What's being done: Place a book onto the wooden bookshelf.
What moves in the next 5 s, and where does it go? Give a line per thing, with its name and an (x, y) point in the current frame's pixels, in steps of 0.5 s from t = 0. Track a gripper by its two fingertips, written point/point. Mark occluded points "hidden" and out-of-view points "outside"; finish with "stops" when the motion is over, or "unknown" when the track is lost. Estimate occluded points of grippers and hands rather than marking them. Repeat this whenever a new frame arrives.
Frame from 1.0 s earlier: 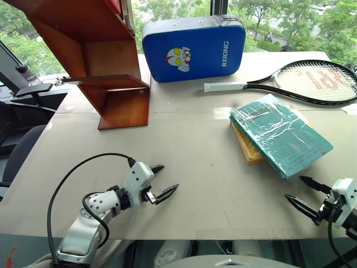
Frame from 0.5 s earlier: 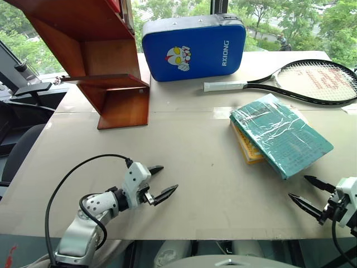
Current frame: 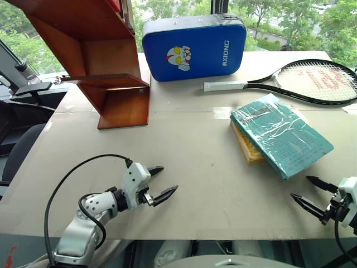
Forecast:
teal plastic-wrapped book: (281, 135) (278, 133) (277, 133) (256, 135) (230, 143) (234, 143) (238, 143) (238, 143) (221, 114) (221, 40) (138, 52)
orange hardcover book: (270, 133) (268, 132) (267, 132) (249, 135) (229, 142) (231, 142) (234, 143) (234, 143) (236, 144) (234, 142) (231, 142)
left gripper: (164, 167)/(178, 186) (167, 132)/(177, 157) (166, 103)/(173, 134) (168, 104)/(176, 135) (168, 106)/(176, 136) (178, 147)/(191, 168) (200, 170)/(212, 176) (219, 169)/(226, 167) (205, 151)/(210, 149) (168, 79)/(172, 82) (107, 52)/(109, 59)
right gripper: (306, 176)/(290, 194) (325, 137)/(319, 141) (314, 114)/(313, 113) (286, 123)/(284, 122) (267, 135)/(266, 136) (294, 128)/(284, 142) (308, 146)/(296, 171) (315, 160)/(302, 193) (318, 156)/(305, 189) (308, 116)/(297, 146) (296, 63)/(286, 88)

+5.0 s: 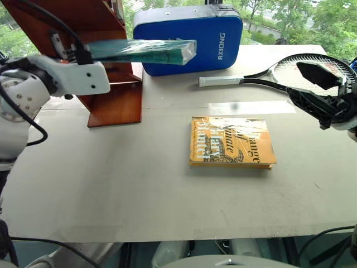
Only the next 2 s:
teal plastic-wrapped book: (138, 52) (100, 63) (85, 65) (89, 66) (90, 66)
left gripper: (107, 52)/(109, 59) (78, 61)/(80, 69) (56, 64)/(59, 74) (94, 84)/(114, 103) (130, 112)/(152, 132)
right gripper: (296, 63)/(286, 88) (290, 65)/(277, 87) (291, 66)/(277, 87) (287, 91)/(274, 112) (286, 112)/(273, 132)

